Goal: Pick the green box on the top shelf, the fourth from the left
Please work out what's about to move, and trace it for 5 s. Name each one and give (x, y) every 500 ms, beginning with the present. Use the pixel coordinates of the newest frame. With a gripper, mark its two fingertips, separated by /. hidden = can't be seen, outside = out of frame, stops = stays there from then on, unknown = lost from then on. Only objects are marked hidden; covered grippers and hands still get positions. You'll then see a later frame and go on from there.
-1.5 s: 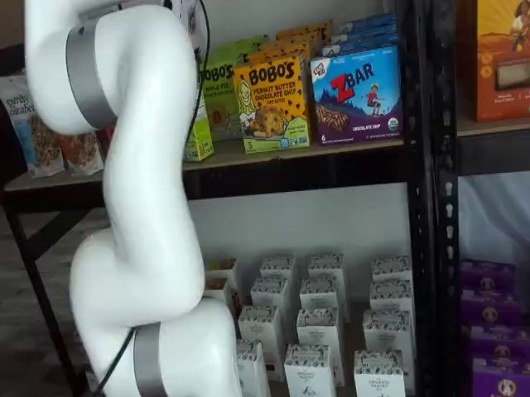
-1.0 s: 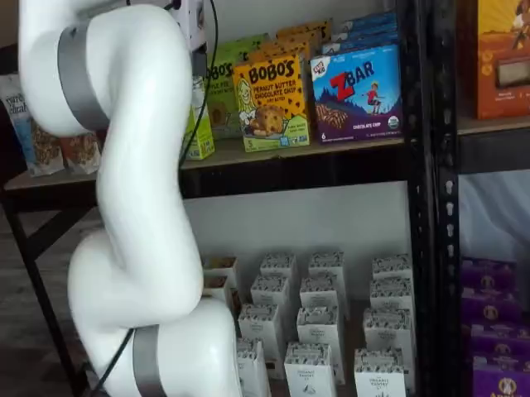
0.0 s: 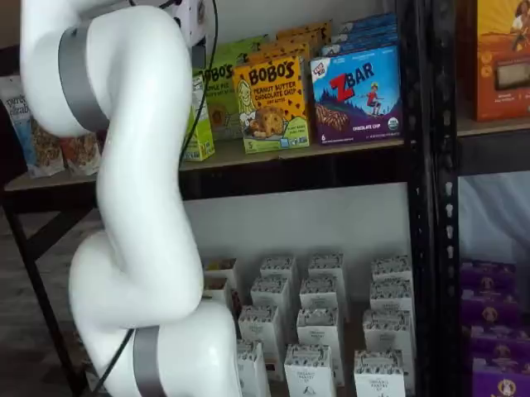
robot gripper: (135, 81)/(200, 69) (134, 82)/(198, 71) (134, 83)/(195, 72) (133, 85)/(194, 74) (134, 88)/(193, 78) (134, 92)/(192, 82) (135, 94)/(192, 84) (136, 97)/(193, 87) (137, 99)/(194, 89) (137, 102)/(194, 92) (138, 103)/(194, 93)

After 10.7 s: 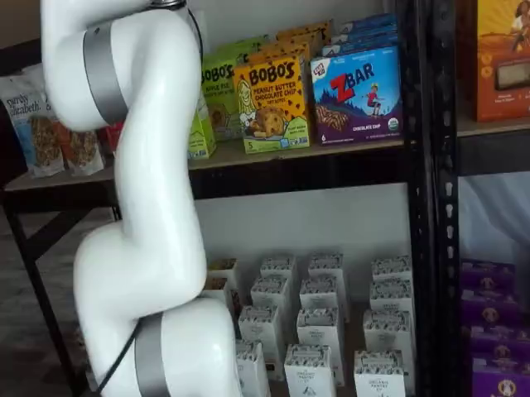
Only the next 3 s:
robot gripper: (146, 106)/(197, 97) (146, 106)/(197, 97) (144, 107)/(196, 98) (141, 107)/(195, 98) (137, 107)/(192, 97) (133, 102)/(190, 91) (128, 96)/(188, 86)

